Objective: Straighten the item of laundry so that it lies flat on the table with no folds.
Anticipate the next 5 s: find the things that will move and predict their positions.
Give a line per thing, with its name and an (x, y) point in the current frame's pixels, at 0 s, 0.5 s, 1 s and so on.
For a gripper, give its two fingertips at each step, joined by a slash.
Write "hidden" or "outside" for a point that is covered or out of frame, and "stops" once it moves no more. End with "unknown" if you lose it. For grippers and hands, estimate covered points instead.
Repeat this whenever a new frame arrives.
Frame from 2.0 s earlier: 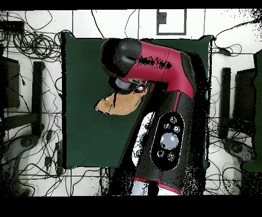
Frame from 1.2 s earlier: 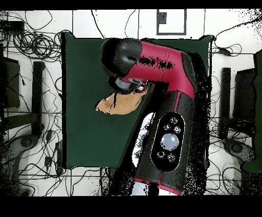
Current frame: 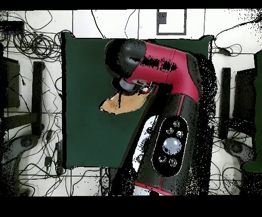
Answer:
tan towel: (128, 100) (127, 100) (130, 93) (128, 91) (123, 92) (121, 91) stops
gripper: (139, 89)/(139, 89) (139, 89)/(139, 89) (140, 80)/(140, 80) (134, 73)/(134, 73) (124, 73)/(124, 73) (120, 69)/(120, 69) (120, 70)/(120, 70) (122, 68)/(122, 68) (120, 66)/(127, 70) (121, 67)/(129, 71) (124, 68)/(131, 72)

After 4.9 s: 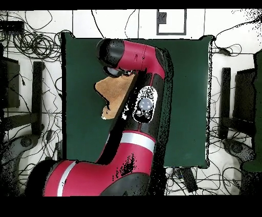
tan towel: (121, 90) (122, 90) (123, 90) (123, 91) (121, 92) (121, 93) (121, 93) (121, 93) (122, 97) (122, 102) (123, 105)
gripper: (124, 67)/(131, 72) (129, 68)/(136, 72) (140, 67)/(147, 72) (136, 77)/(143, 82) (134, 82)/(140, 87) (137, 83)/(137, 83) (137, 82)/(137, 82) (138, 83)/(138, 83) (139, 85)/(140, 85) (144, 88)/(144, 88) (146, 95)/(147, 95)

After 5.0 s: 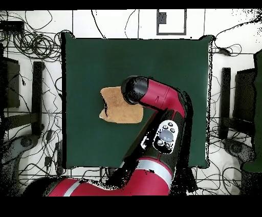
tan towel: (123, 105) (123, 108) (123, 111) (126, 113) (137, 116) (149, 116) (151, 115) (150, 114) stops
gripper: (147, 95)/(147, 95) (146, 100)/(146, 100) (145, 107)/(145, 107) (147, 117)/(147, 117) (163, 119)/(163, 119) (184, 119)/(184, 119) (182, 115)/(183, 115) (179, 111)/(179, 111) (173, 103)/(178, 110) (168, 101)/(173, 108) (167, 99)/(173, 106)

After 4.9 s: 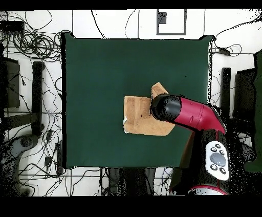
tan towel: (150, 112) (150, 112) (149, 112) (145, 112) (144, 112) (141, 112) (138, 111) (136, 111) (139, 111) (143, 112) (144, 113)
gripper: (168, 100)/(173, 107) (159, 97)/(164, 103) (147, 100)/(152, 105) (140, 99)/(145, 104) (138, 99)/(144, 104) (137, 99)/(142, 104) (128, 97)/(134, 102) (127, 96)/(133, 101) (129, 96)/(135, 101) (150, 96)/(154, 103) (168, 96)/(172, 103)

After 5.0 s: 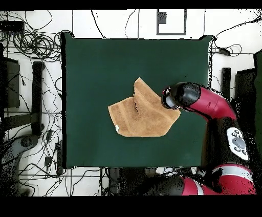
gripper: (168, 96)/(172, 102) (167, 93)/(171, 100) (159, 85)/(164, 91) (159, 87)/(164, 93) (159, 90)/(164, 95) (157, 87)/(162, 93) (152, 92)/(158, 97) (147, 100)/(153, 105) (145, 104)/(151, 109) stops

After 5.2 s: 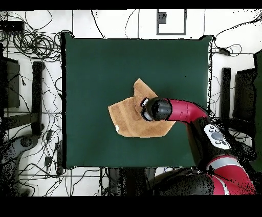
tan towel: (144, 113) (145, 113) (145, 113) (145, 113) (145, 113) (145, 113) (145, 113) (145, 113) (145, 113) (147, 112) (158, 107)
gripper: (146, 104)/(152, 108) (147, 103)/(152, 108) (147, 103)/(153, 108) (147, 103)/(153, 108) (148, 102)/(153, 108) (148, 102)/(153, 108) (148, 102)/(153, 107) (148, 102)/(153, 107) (148, 102)/(153, 107) (149, 102)/(155, 107) (167, 96)/(173, 100)

